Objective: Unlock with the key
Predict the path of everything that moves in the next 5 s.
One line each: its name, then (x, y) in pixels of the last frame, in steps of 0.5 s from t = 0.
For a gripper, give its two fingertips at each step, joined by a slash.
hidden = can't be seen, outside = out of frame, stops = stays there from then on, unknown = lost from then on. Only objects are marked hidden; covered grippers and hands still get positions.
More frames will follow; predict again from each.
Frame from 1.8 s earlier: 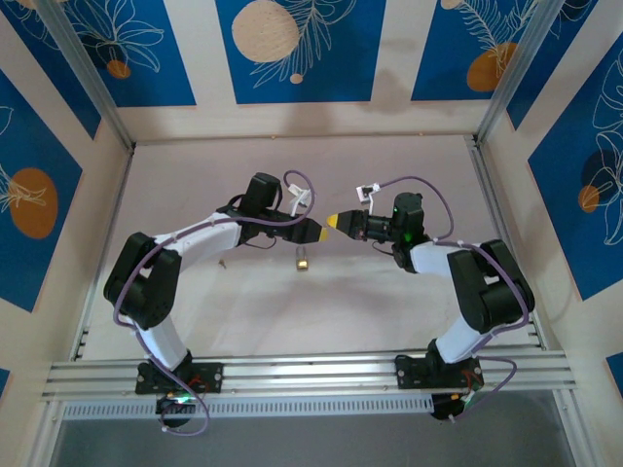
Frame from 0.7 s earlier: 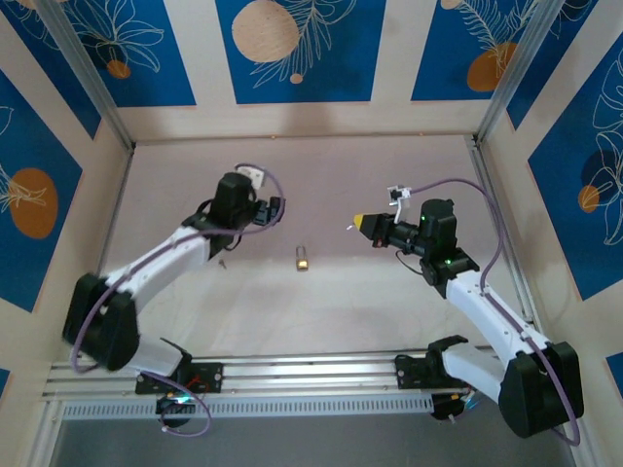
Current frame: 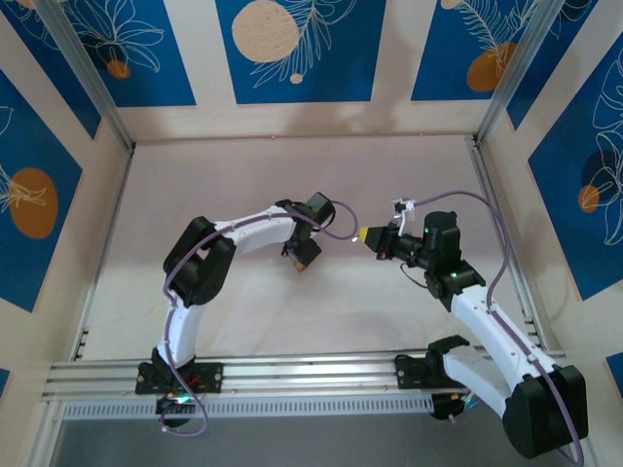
brass padlock: (299, 260) (294, 262) (290, 265) (286, 268) (283, 271) stops
robot's left gripper: (284, 234)/(304, 254) (278, 237)/(298, 255) (270, 249)/(292, 265) (270, 245)/(293, 260) (256, 246)/(279, 260) (249, 253)/(273, 266) (278, 252)/(295, 271) (278, 259)/(291, 279) (276, 259)/(288, 273) (274, 257)/(288, 268) (275, 263)/(289, 272)

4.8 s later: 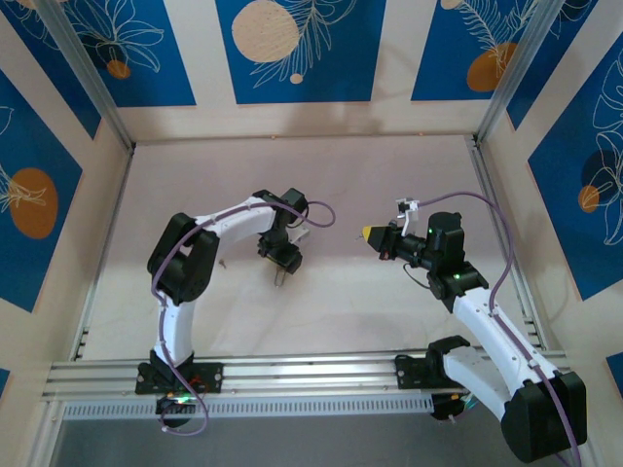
brass padlock: (281, 274) (279, 274) (276, 273) (276, 273) (275, 272) hidden (326, 258) hidden hidden hidden hidden
small silver key: (361, 236) (361, 236) (361, 236) (361, 237) (361, 238) (358, 241) (348, 248) hidden hidden hidden hidden
robot's left gripper: (276, 262)/(290, 271) (275, 266)/(288, 272) (274, 265)/(286, 272) (275, 266)/(286, 272) (277, 266)/(283, 270) (301, 256)/(306, 260) (315, 254)/(319, 259) (324, 255)/(328, 261) stops
robot's right gripper: (365, 229)/(366, 229) (365, 229)/(365, 228) (365, 229)/(366, 228) (365, 230)/(366, 230) (365, 231)/(366, 231) (363, 233)/(364, 233) (350, 241)/(350, 241) (343, 243)/(344, 243) (343, 244)/(344, 244) stops

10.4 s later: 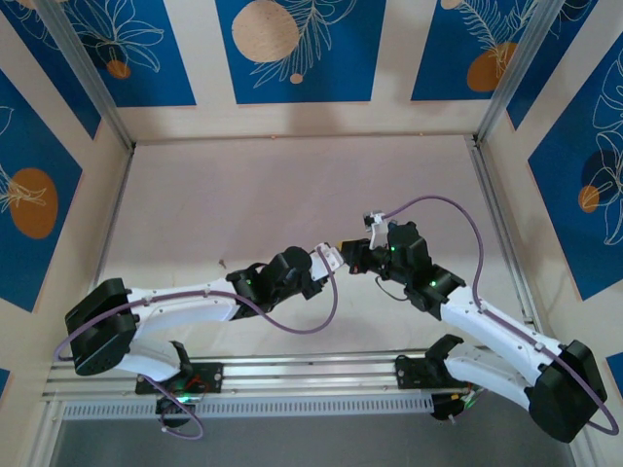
robot's left gripper: (327, 259)/(331, 264) (326, 258)/(330, 263) (323, 259)/(327, 264) (320, 257)/(324, 262) (321, 260)/(325, 265) (320, 260)/(324, 265) (320, 260)/(324, 265) (327, 252)/(331, 257) (324, 259)/(326, 264) (316, 265)/(316, 271) (315, 266)/(315, 272)
robot's right gripper: (339, 244)/(339, 244) (336, 245)/(337, 245) (334, 248)/(335, 248) (334, 249)/(334, 249) (332, 250)/(333, 249) (325, 251)/(326, 251) (326, 251)/(327, 251) (337, 240)/(343, 240) (351, 243)/(355, 243) (339, 260)/(342, 261) (329, 264)/(333, 266)

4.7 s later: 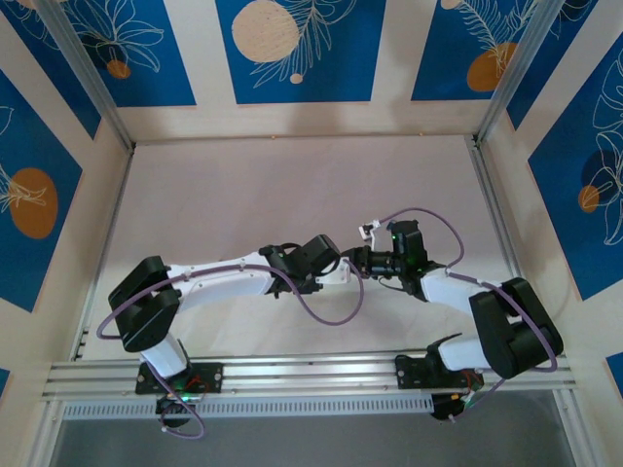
robot's right gripper: (333, 261)/(336, 262) (326, 263)/(329, 265) (325, 264)/(327, 265) (322, 264)/(327, 265) (320, 265)/(324, 266) (319, 263)/(322, 264) (319, 264)/(322, 265) (323, 264)/(327, 265) (331, 263)/(334, 264) stops

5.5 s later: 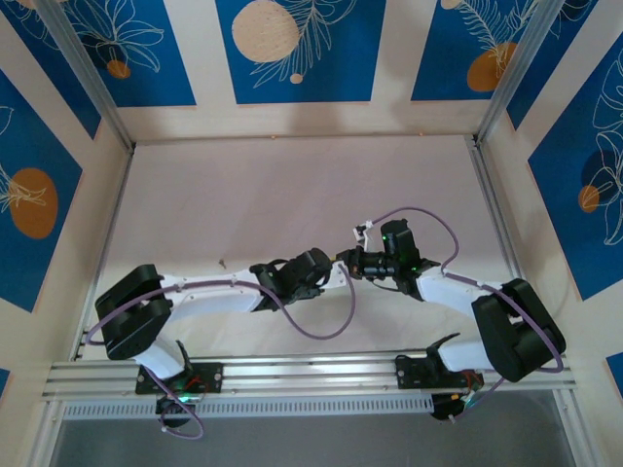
brass padlock: hidden hidden hidden hidden hidden hidden hidden (319, 262) (317, 258) (316, 256) (312, 229)
robot's left gripper: (319, 265)/(320, 270) (320, 263)/(321, 268) (327, 259)/(328, 264) (328, 267)/(329, 273) (329, 268)/(330, 274) (328, 270)/(329, 276) (301, 245)/(315, 271) (287, 244)/(308, 264) (292, 246)/(313, 264) (286, 239)/(308, 254) (260, 240)/(288, 251)
robot's right gripper: (329, 264)/(329, 264) (327, 261)/(330, 263) (340, 259)/(348, 263) (336, 265)/(343, 267) (331, 269)/(337, 271) (330, 269)/(332, 270) (332, 264)/(334, 265) (331, 258)/(332, 259) (329, 255)/(330, 256) (329, 253)/(330, 254) (326, 233)/(327, 234)

